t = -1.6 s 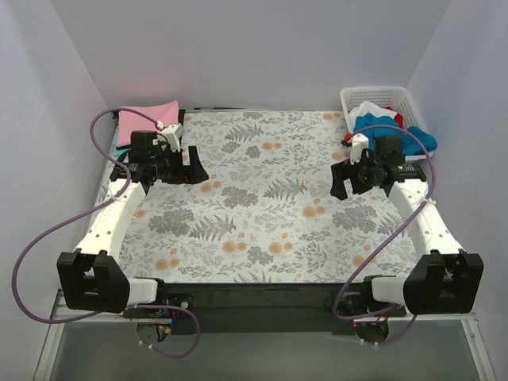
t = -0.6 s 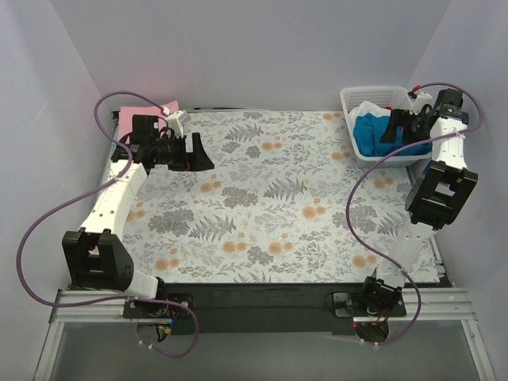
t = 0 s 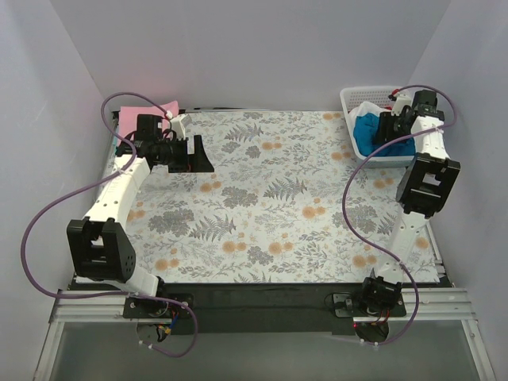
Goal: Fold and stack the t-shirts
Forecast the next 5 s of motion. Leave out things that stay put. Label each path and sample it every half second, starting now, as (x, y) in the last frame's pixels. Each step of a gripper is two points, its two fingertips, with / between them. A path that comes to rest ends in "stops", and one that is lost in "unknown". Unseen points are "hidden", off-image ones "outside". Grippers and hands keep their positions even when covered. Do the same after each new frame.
teal t-shirt: (391, 137) (395, 119) (389, 103) (314, 110) (271, 206) (271, 206) (271, 206) (273, 209) (283, 223) stops
robot's left gripper: (195, 170)/(214, 169) (195, 167)/(215, 165) (185, 159)/(202, 154) (178, 151)/(194, 144) (182, 175)/(199, 183) (195, 206)/(207, 216) (193, 206)/(203, 212) (176, 214)/(188, 218) (193, 189)/(203, 194) (205, 199)/(213, 205) (212, 205)/(214, 206)
robot's right gripper: (374, 142)/(385, 142) (393, 119)/(393, 119) (385, 49)/(385, 49) (350, 25)/(350, 25) (329, 163)/(350, 152) (319, 213)/(328, 204) (291, 245)/(294, 232) (297, 248)/(297, 245) (317, 263)/(317, 263) (317, 263)/(317, 263) (320, 267)/(320, 267)

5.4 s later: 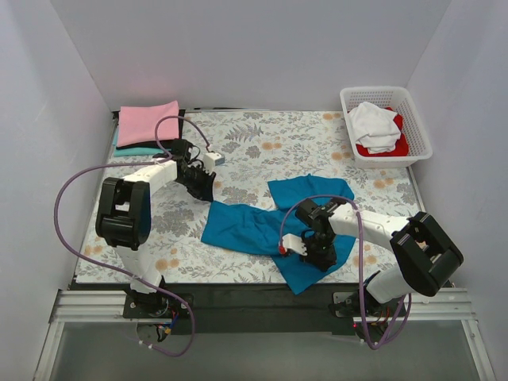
teal t-shirt: (287, 229) (288, 230) (292, 235) (289, 238) (285, 241) (285, 241) (285, 241) (285, 240) stops
robot's left gripper: (212, 200)/(213, 200) (203, 184)/(204, 184) (189, 186)/(190, 187) (177, 185)/(178, 186) (184, 180)/(192, 186) (186, 178)/(194, 185) (186, 181)/(193, 189) (184, 181)/(191, 188) (186, 174)/(192, 182) (196, 178)/(201, 185) (201, 191)/(206, 201)
robot's right gripper: (323, 271)/(323, 271) (325, 275)/(325, 275) (318, 290)/(318, 290) (314, 300)/(311, 296) (291, 211)/(291, 199) (288, 183)/(294, 174) (275, 189)/(283, 178) (277, 190)/(277, 190) (328, 149)/(328, 149) (336, 170)/(336, 170) (332, 172)/(332, 172)

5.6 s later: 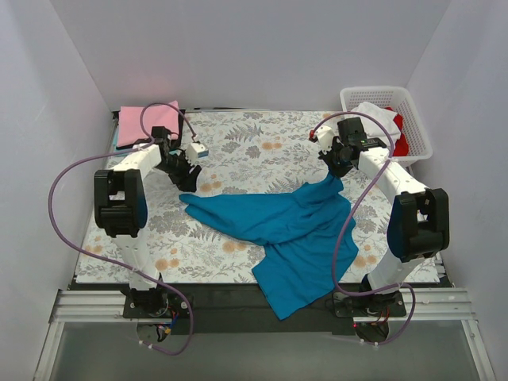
teal t-shirt: (287, 237) (287, 237) (280, 217) (269, 171) (264, 132) (263, 151) (257, 205) (254, 236) (252, 220) (252, 221) (253, 228)
robot's left gripper: (190, 182)/(196, 191) (181, 192)/(187, 200) (185, 200)/(186, 201) (160, 130)/(161, 131) (115, 85)/(117, 86) (46, 90)/(50, 90) (113, 115)/(115, 116) (165, 177)/(166, 178) (165, 156)/(166, 157) (168, 157)/(169, 158) (164, 163)/(165, 164)
robot's right gripper: (332, 173)/(332, 173) (332, 173)/(332, 173) (330, 169)/(330, 169) (342, 106)/(342, 106) (389, 65)/(389, 65) (484, 60)/(484, 60) (366, 91)/(366, 91) (318, 152)/(318, 152) (314, 132)/(314, 132) (318, 136)/(318, 136) (318, 152)/(318, 152)

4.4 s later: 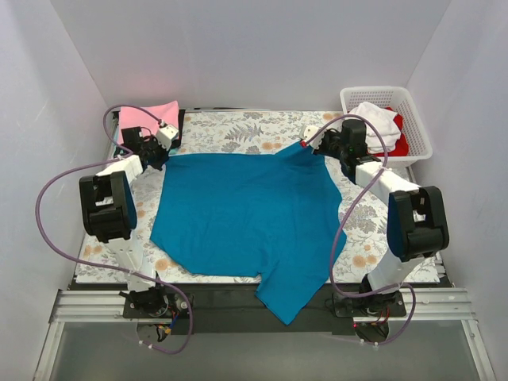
teal t-shirt: (252, 221) (252, 225) (254, 237) stops
robot's left gripper: (168, 158)/(169, 159) (163, 164)/(164, 165) (165, 190)/(166, 192) (159, 179)/(160, 180) (161, 189)/(161, 191) (155, 179)/(160, 190) (166, 169)/(175, 179) (167, 177)/(176, 184) (183, 175)/(190, 185) (279, 203)/(275, 218) (305, 215)/(299, 227)
robot's right gripper: (318, 136)/(318, 136) (317, 156)/(317, 156) (311, 202)/(311, 202) (311, 200)/(311, 200) (310, 211)/(310, 211) (310, 229)/(313, 210) (323, 188)/(329, 183) (326, 188)/(335, 186) (326, 189)/(329, 188) stops

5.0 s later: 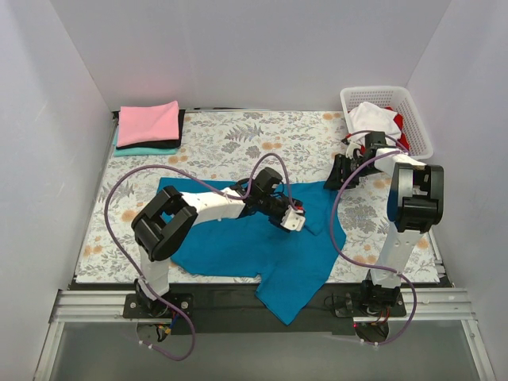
robot's left gripper: (302, 214)/(297, 226) (311, 218)/(306, 229) (314, 220)/(310, 227) (311, 225)/(310, 227) (309, 228)/(308, 230) (304, 234)/(303, 236) (295, 219)/(293, 228) (281, 195)/(283, 202) (281, 203)/(284, 209) (283, 207)/(284, 209) (277, 215)/(277, 216)
robot's right gripper: (324, 187)/(331, 188) (322, 187)/(329, 189) (322, 187)/(329, 189) (322, 186)/(330, 189) (322, 186)/(330, 189) (326, 187)/(328, 188) (330, 186)/(337, 188) (336, 183)/(340, 184) (329, 187)/(333, 188) (317, 189)/(321, 189) (318, 198)/(322, 198)

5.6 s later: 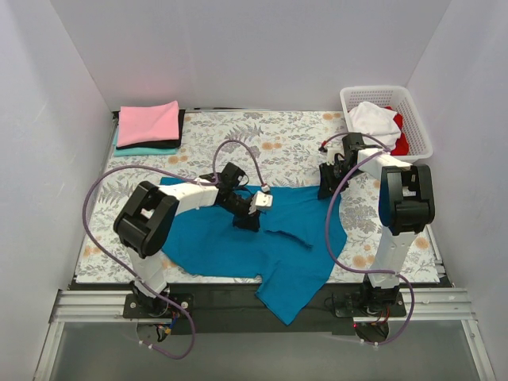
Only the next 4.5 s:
robot's left gripper: (260, 227)/(259, 231) (231, 185)/(233, 188) (183, 186)/(186, 186) (174, 191)/(177, 191) (164, 184)/(170, 184) (154, 195)/(161, 192) (155, 199)/(163, 195) (156, 200)/(163, 197) (160, 200)/(161, 199) (161, 196)/(162, 196)
robot's right gripper: (319, 197)/(323, 197) (321, 195)/(325, 193) (311, 190)/(314, 187) (317, 193)/(321, 190) (286, 189)/(290, 182) (267, 212)/(270, 203) (259, 211)/(262, 203) (261, 207)/(262, 205) stops

